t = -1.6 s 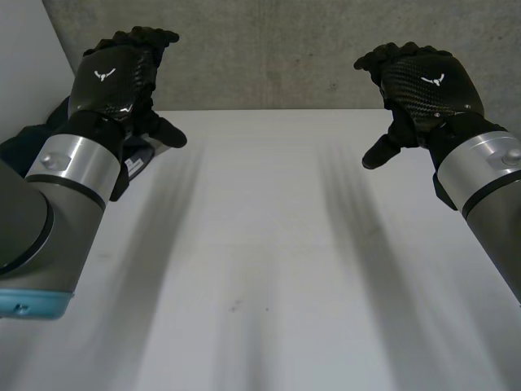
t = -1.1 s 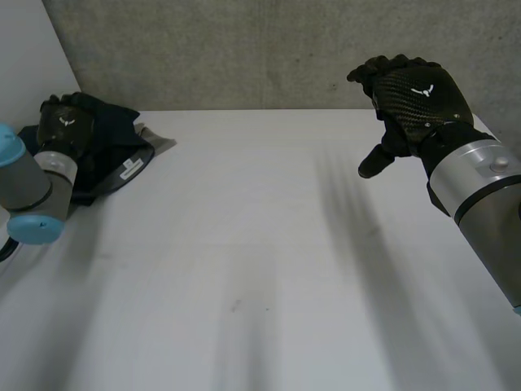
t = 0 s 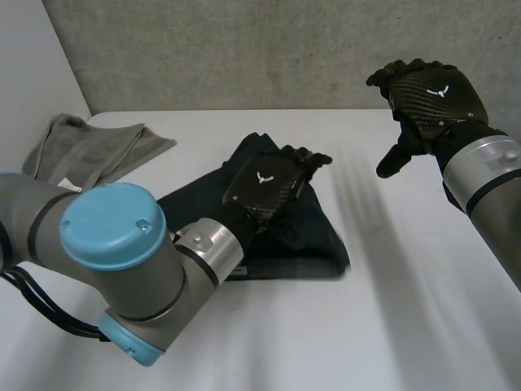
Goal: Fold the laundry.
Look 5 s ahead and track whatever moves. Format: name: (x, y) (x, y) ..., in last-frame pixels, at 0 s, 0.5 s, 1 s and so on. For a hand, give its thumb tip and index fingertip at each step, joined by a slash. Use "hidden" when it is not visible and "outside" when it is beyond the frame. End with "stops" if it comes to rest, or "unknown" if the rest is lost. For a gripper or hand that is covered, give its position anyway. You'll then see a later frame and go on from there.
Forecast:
dark navy shorts: (248, 220) (248, 220) (248, 220) (250, 216) (261, 234) (266, 248) (269, 208) (274, 141) (301, 188) (303, 145) (297, 140)
left robot hand: (298, 244)/(329, 160) (256, 229)/(279, 164) (214, 213)/(229, 168) (181, 152)/(194, 120) (189, 140)/(204, 111) (199, 162)/(214, 134) (176, 123)/(190, 95) (138, 64)/(150, 36) (169, 116)/(180, 90) (183, 105)/(195, 79) (198, 148)/(209, 120)
right robot hand: (381, 173)/(370, 81) (357, 200)/(345, 130) (333, 228)/(320, 179) (360, 181)/(343, 148) (370, 189)/(353, 137) (317, 289)/(306, 216) (310, 245)/(301, 183) (336, 114)/(326, 75) (334, 125)/(321, 99) (333, 91)/(319, 67) (344, 145)/(324, 103)

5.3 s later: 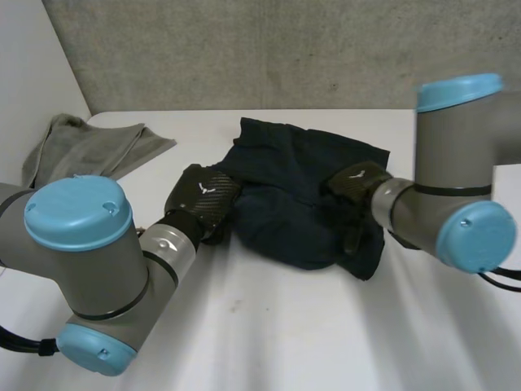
dark navy shorts: (301, 196) (301, 196) (301, 196) (298, 200) (295, 204) (297, 217) (299, 232) (309, 239) (321, 211) (322, 217) (352, 224)
left robot hand: (223, 232)/(234, 204) (223, 228)/(234, 200) (222, 228)/(233, 200) (210, 253)/(221, 220) (199, 277)/(209, 240) (204, 258)/(215, 225) (214, 228)/(225, 200) (241, 178)/(252, 156) (250, 161)/(262, 128) (237, 160)/(259, 85) (227, 194)/(249, 118)
right robot hand: (349, 249)/(324, 191) (381, 289)/(375, 220) (357, 270)/(350, 226) (370, 267)/(356, 229) (382, 264)/(363, 232) (393, 259)/(372, 228) (402, 252)/(383, 223) (411, 224)/(397, 200) (404, 181)/(392, 147) (431, 192)/(418, 126) (465, 203)/(448, 153)

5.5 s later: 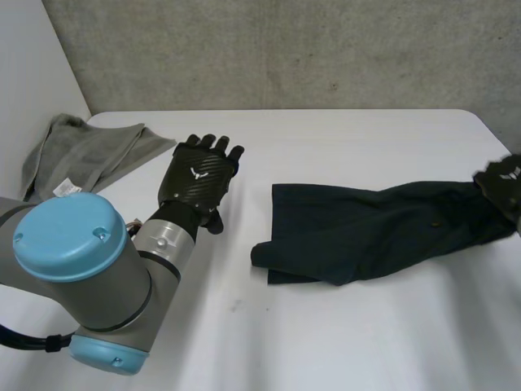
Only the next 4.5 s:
dark navy shorts: (383, 231) (338, 236) (312, 239) (312, 241) (313, 242) (324, 226) (344, 200) (391, 169) (482, 168) (485, 173)
left robot hand: (217, 229)/(240, 150) (240, 210)/(259, 123) (272, 252)/(291, 183) (267, 238)/(294, 162) (266, 230)/(308, 142) (267, 230)/(318, 138) (267, 228)/(317, 137) (268, 226)/(318, 136) (274, 229)/(322, 140) (264, 206)/(306, 111)
right robot hand: (498, 213)/(478, 181) (401, 213)/(382, 151) (348, 243)/(328, 180) (373, 234)/(359, 167) (375, 264)/(368, 195) (379, 259)/(373, 201) (393, 210)/(387, 169) (439, 167)/(433, 139) outside outside

